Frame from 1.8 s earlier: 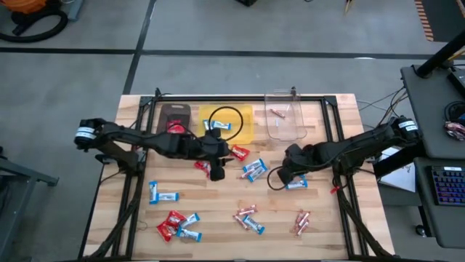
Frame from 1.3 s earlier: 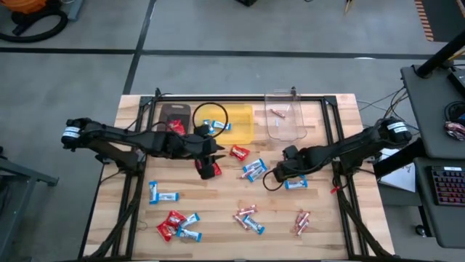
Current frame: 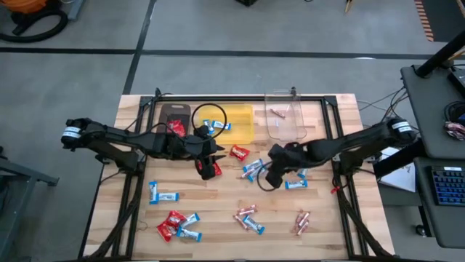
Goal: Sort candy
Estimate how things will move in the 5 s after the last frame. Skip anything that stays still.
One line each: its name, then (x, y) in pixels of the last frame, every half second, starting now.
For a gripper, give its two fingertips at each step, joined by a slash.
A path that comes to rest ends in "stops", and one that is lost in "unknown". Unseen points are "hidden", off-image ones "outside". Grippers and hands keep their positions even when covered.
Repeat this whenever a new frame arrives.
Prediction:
pink candy roll: hidden (256, 138) hidden hidden hidden hidden (291, 115) hidden (291, 115) stops
robot's left gripper: (225, 150)/(225, 155) (225, 150)/(226, 155) (225, 150)/(226, 156) (225, 150)/(226, 156) (225, 150)/(226, 156) (224, 151)/(225, 156) (219, 154)/(220, 159) (211, 165)/(212, 173) (209, 162)/(211, 171) (210, 164)/(213, 171) (213, 168)/(214, 172)
robot's right gripper: (269, 167)/(269, 167) (256, 139)/(256, 139) (273, 109)/(273, 109) (290, 103)/(290, 103) (292, 105)/(293, 105) (289, 107)/(294, 104) (278, 113)/(282, 110) (270, 136)/(273, 132) (269, 144)/(272, 139) stops

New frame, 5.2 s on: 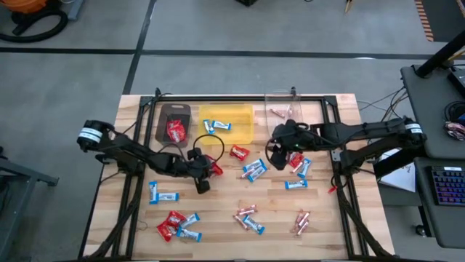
red candy packet: (214, 166) (229, 168) (247, 164) (247, 164) (248, 165) (248, 167) stops
robot's left gripper: (214, 171)/(214, 171) (229, 168)/(229, 170) (247, 164)/(247, 166) (248, 164)/(248, 165) (240, 159)/(240, 163) (244, 163)/(244, 168) (247, 166)/(247, 172) (238, 169)/(238, 169) (243, 166)/(242, 174) (246, 166)/(246, 173) (243, 169)/(243, 169)
robot's right gripper: (266, 148)/(269, 143) (255, 160)/(256, 153) (250, 167)/(251, 158) (249, 167)/(249, 165) (250, 166)/(250, 166) stops

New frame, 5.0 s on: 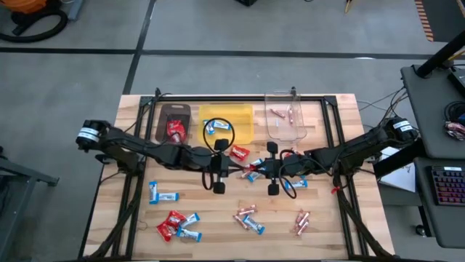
red candy packet: (250, 168) (250, 167) (250, 167) (251, 166) (251, 166) (251, 166) (251, 166) (246, 161) (217, 138) (190, 120) (179, 118)
robot's left gripper: (243, 169)/(243, 169) (240, 170)/(240, 171) (247, 164)/(246, 172) (246, 167)/(246, 167) (241, 159)/(241, 159) (243, 165)/(243, 171) (248, 163)/(248, 171) (247, 166)/(247, 166) (205, 130)/(205, 130) (179, 117)/(179, 117) (176, 112)/(178, 114)
robot's right gripper: (251, 169)/(251, 169) (251, 168)/(251, 168) (251, 168)/(251, 168) (251, 168)/(251, 168) (251, 168)/(251, 168) (252, 168)/(252, 168) (252, 168)/(252, 168) (252, 169)/(252, 165) (254, 165)/(255, 156) stops

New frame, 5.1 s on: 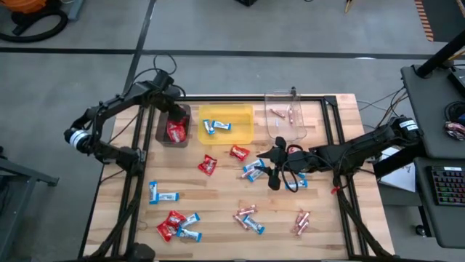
blue and white candy bar: (296, 184) (296, 184) (296, 184) hidden hidden hidden (283, 188) stops
robot's left gripper: (176, 110)/(179, 113) (199, 121)/(201, 124) (205, 137)/(206, 142) (215, 138)/(216, 142) (221, 140)/(222, 144) (222, 141)/(223, 145) (222, 144)/(223, 149) (228, 154)/(228, 159) stops
robot's right gripper: (255, 166)/(257, 157) (255, 173)/(257, 165) (277, 192)/(280, 186) (297, 190)/(298, 182) (297, 190)/(298, 181) (295, 185)/(295, 185) (285, 186)/(285, 186) (275, 187)/(275, 187) (281, 188)/(281, 185) (286, 191)/(286, 183) (285, 187)/(285, 186)

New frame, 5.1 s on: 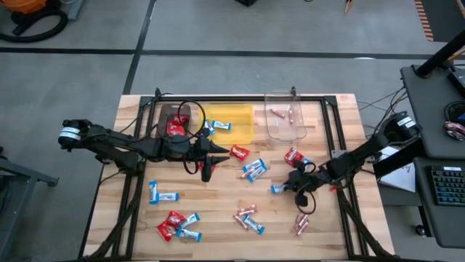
blue and white candy bar: (281, 188) (272, 186) (259, 182) (258, 181) (256, 176) (244, 144) (235, 118) hidden hidden hidden (236, 122)
robot's left gripper: (229, 152)/(230, 157) (231, 155)/(231, 160) (248, 169)/(247, 181) (255, 179)/(253, 186) (252, 180)/(252, 180) (233, 133)/(233, 133) (240, 118)/(240, 118) (240, 114)/(242, 116) (244, 122)/(245, 126) (243, 137)/(243, 142) (232, 148)/(233, 153)
robot's right gripper: (284, 188)/(284, 187) (274, 185)/(274, 184) (263, 183)/(263, 183) (259, 182)/(259, 181) (259, 180)/(259, 177) (260, 174)/(259, 168) (259, 173)/(259, 168) (261, 171)/(262, 165) (261, 171)/(262, 165) (263, 172)/(265, 167) (278, 181)/(282, 177)

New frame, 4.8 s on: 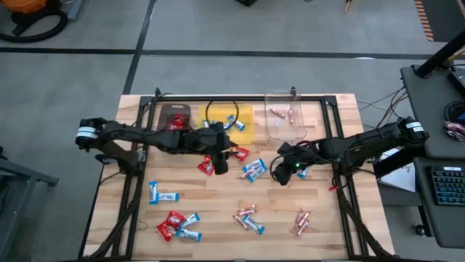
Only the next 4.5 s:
robot's left gripper: (237, 146)/(238, 151) (231, 147)/(232, 152) (231, 147)/(232, 152) (231, 147)/(232, 152) (231, 148)/(232, 153) (231, 148)/(232, 153) (231, 148)/(232, 153) (231, 148)/(232, 153) (231, 148)/(231, 153) (228, 150)/(228, 155)
robot's right gripper: (273, 173)/(276, 169) (287, 196)/(288, 191) (294, 205)/(294, 199) (296, 217)/(295, 209) (303, 220)/(300, 213) (300, 217)/(297, 210) (293, 217)/(290, 210) (287, 214)/(286, 211) (280, 193)/(280, 192) (284, 120)/(285, 120)

